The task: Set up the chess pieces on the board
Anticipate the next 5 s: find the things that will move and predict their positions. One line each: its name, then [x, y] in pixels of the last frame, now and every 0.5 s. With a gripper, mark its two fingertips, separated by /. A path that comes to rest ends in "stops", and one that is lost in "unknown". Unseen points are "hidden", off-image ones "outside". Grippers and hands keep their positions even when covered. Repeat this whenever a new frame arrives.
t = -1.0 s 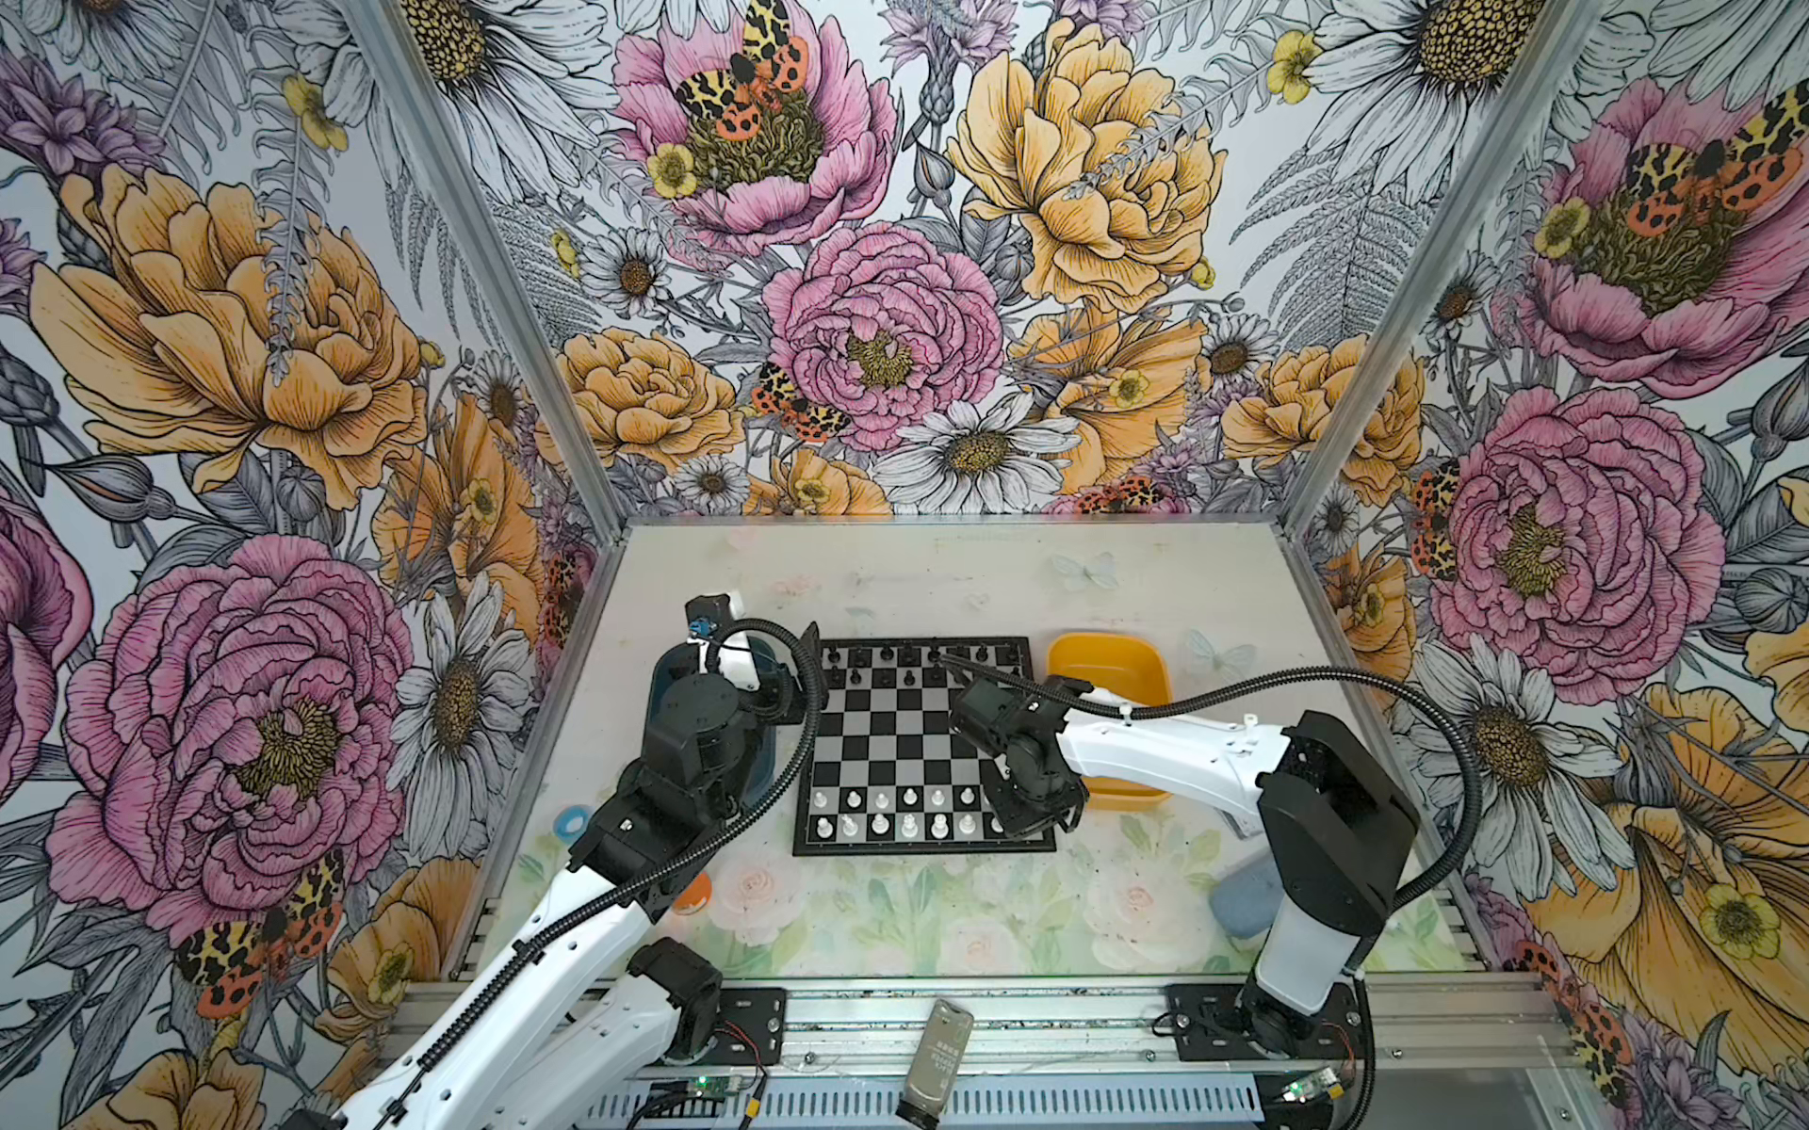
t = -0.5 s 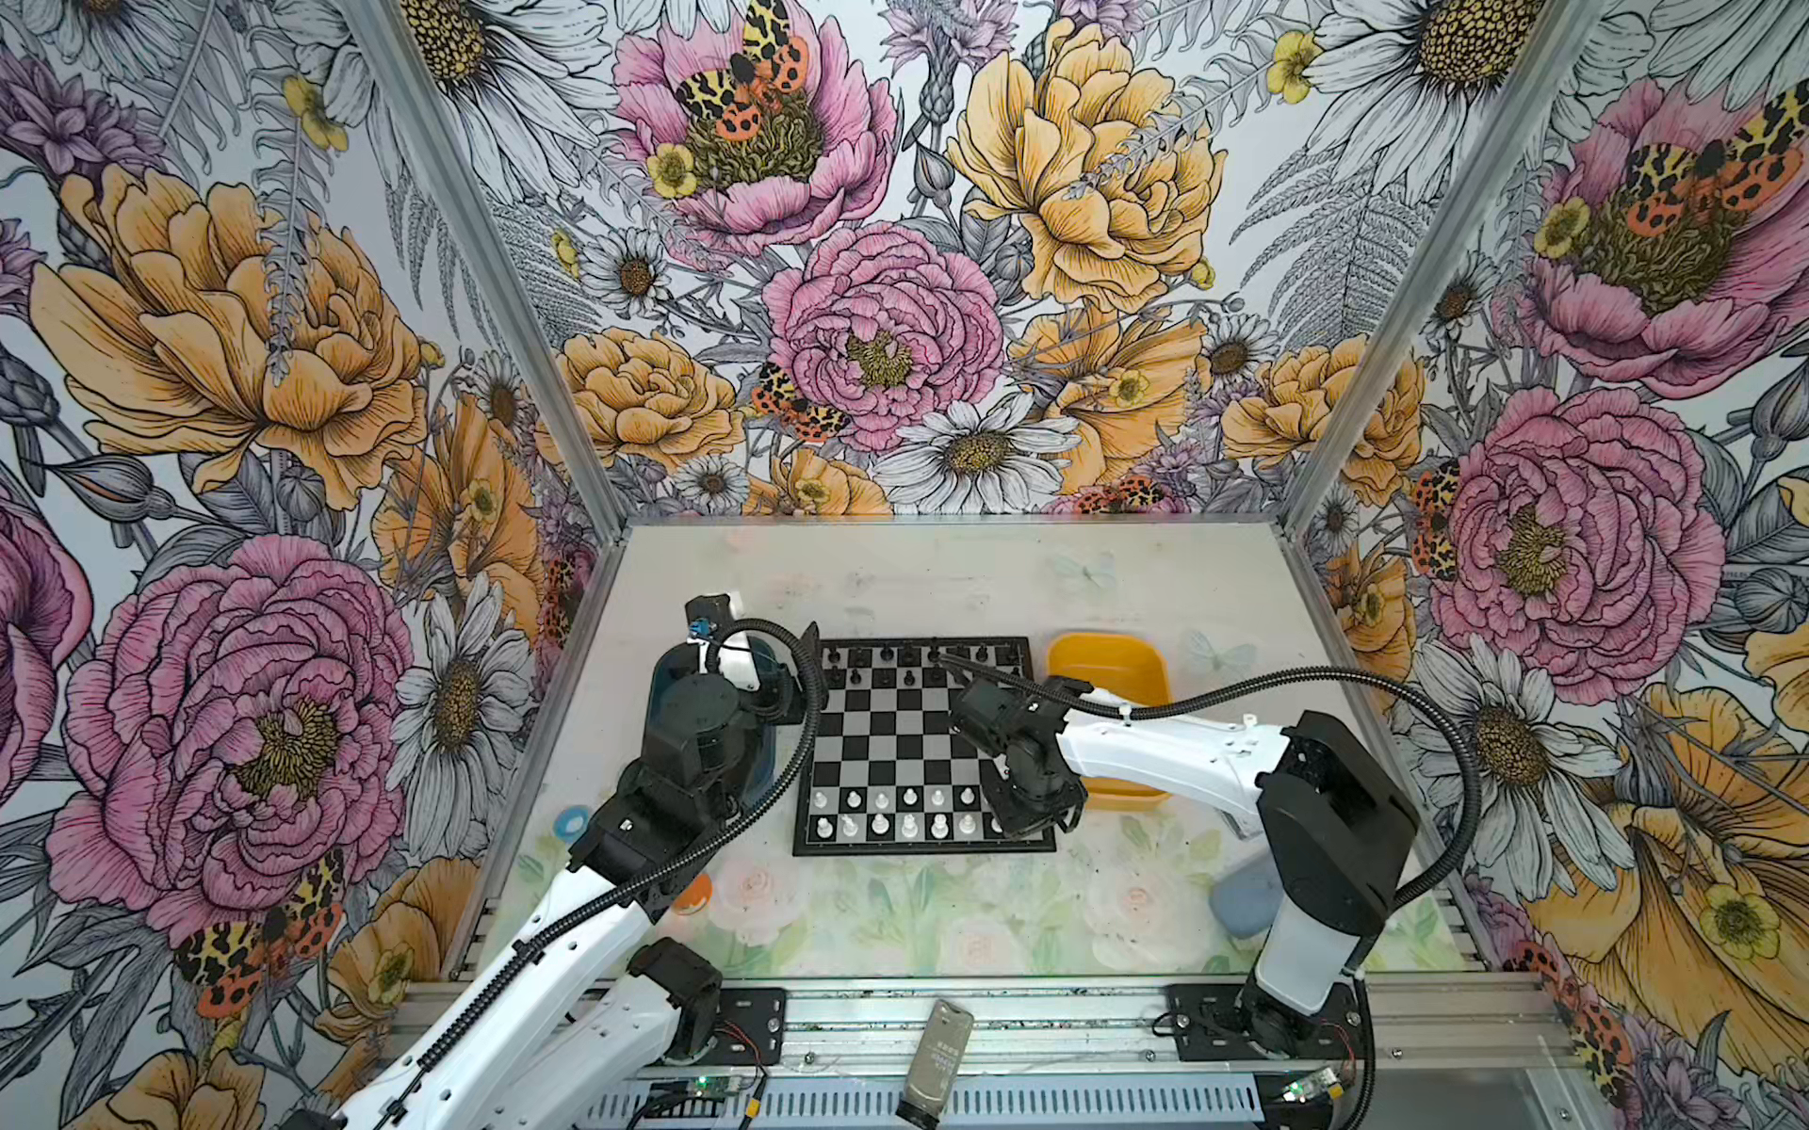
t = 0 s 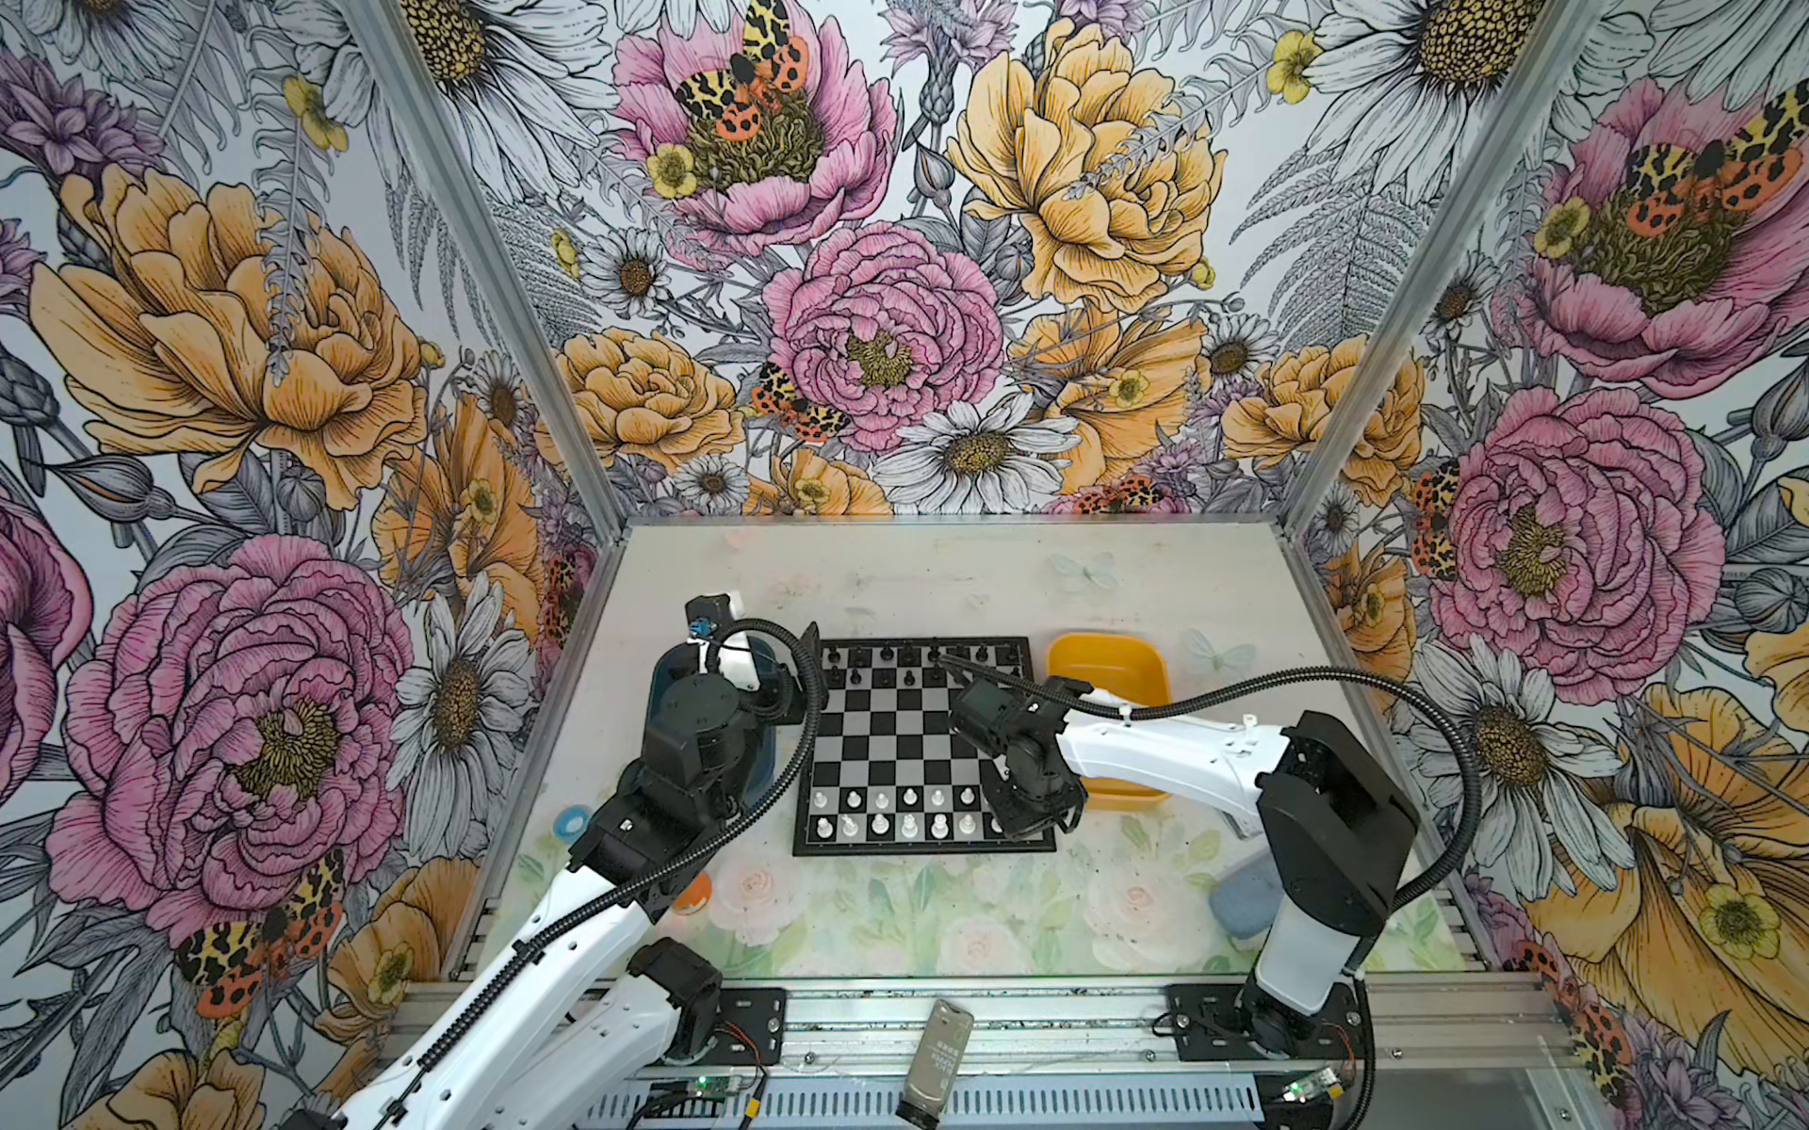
robot's left gripper: [729, 632]/[815, 629] [729, 632]/[815, 629] [729, 632]/[814, 629] [728, 632]/[814, 629] [728, 633]/[814, 630] [695, 622]/[783, 610] [634, 664]/[715, 639] [654, 674]/[732, 657] [674, 677]/[749, 666] [658, 656]/[732, 640] [661, 661]/[734, 645]
robot's right gripper: [1027, 824]/[1033, 821] [1025, 828]/[1038, 822] [1022, 830]/[1042, 820] [1023, 817]/[1048, 808] [1064, 743]/[1103, 734] [1150, 630]/[1239, 632] [1209, 641]/[1295, 654] [1186, 649]/[1265, 658] stops

